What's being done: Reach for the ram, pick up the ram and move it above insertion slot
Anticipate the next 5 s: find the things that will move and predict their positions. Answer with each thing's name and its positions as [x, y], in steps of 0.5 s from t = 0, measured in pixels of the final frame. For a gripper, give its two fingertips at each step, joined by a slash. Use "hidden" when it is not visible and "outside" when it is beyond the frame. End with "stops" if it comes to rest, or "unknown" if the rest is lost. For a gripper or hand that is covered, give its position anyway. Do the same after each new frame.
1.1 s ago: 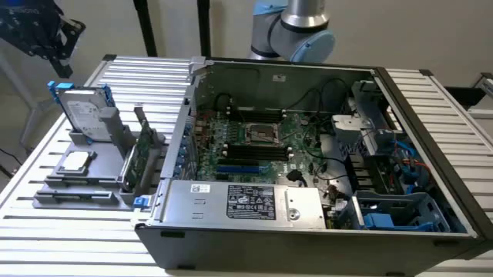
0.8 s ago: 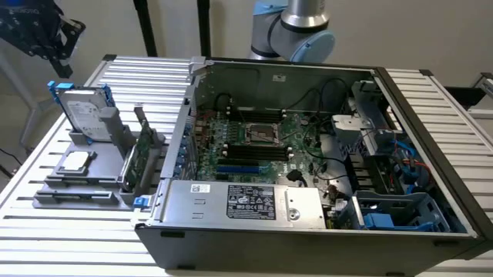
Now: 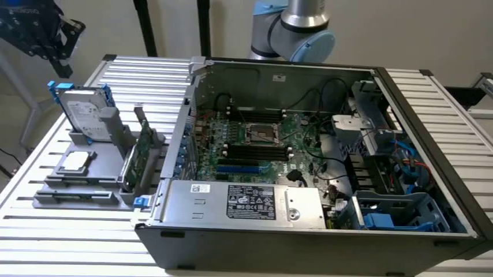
gripper: [68, 75]/[68, 75] [67, 77]/[67, 77] [62, 83]/[62, 83] [56, 92]/[55, 92] [49, 102]/[49, 102] [44, 114]/[43, 114] [42, 126]/[42, 126] [47, 130]/[47, 130] stops

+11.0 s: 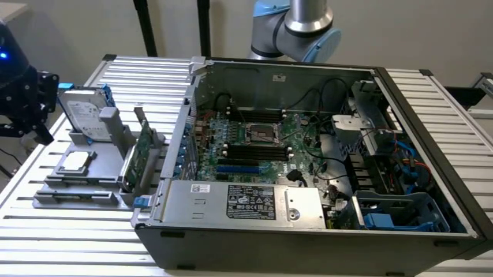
gripper: [47, 141]/[47, 141] [48, 142]/[47, 142] [48, 143]/[48, 143] [48, 143]/[48, 144] [51, 140]/[45, 148] [56, 141]/[46, 154] [58, 145]/[49, 158] [61, 149]/[51, 162] [63, 153]/[53, 166] [64, 157]/[55, 170] [64, 161]/[55, 174]

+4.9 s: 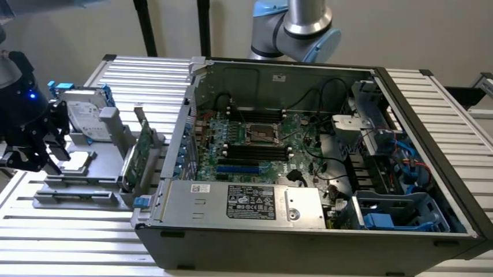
gripper: [64, 160]/[55, 173] [65, 165]/[57, 178] [66, 170]/[58, 183] [67, 174]/[60, 188] [68, 178]/[62, 192] [70, 181]/[64, 195] [72, 184]/[67, 197] [74, 187]/[69, 200] [76, 189]/[72, 202] stops

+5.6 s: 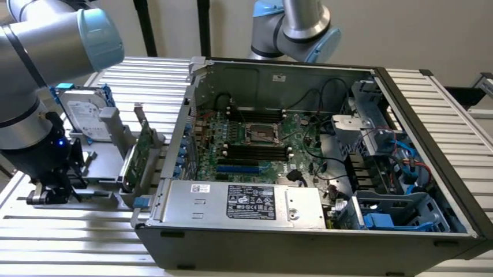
green RAM stick: [75, 195] [75, 195] [75, 195] [75, 195] [75, 195] [75, 195] [75, 195] [73, 192] [71, 188] [69, 184] [66, 179]
gripper: [80, 190]/[74, 203] [81, 190]/[75, 203] [80, 191]/[76, 202] [79, 195]/[78, 198] [79, 195]/[78, 198] [79, 196]/[78, 197] [79, 196]/[78, 197] [78, 195]/[78, 197] [76, 193]/[76, 194] [73, 187]/[72, 188] [69, 180]/[69, 182]

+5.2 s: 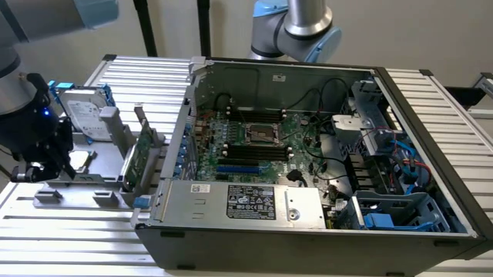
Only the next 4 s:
green RAM stick: [65, 178] [69, 170] [73, 162] [80, 153] [87, 144] [94, 135] [102, 125] [114, 120] [131, 119]
gripper: [69, 177]/[68, 179] [73, 170]/[72, 171] [78, 161]/[78, 163] [85, 153]/[85, 154] [93, 143]/[93, 145] [103, 133]/[102, 134] [113, 122]/[112, 124] [128, 117]/[127, 119] [144, 116]/[144, 117]

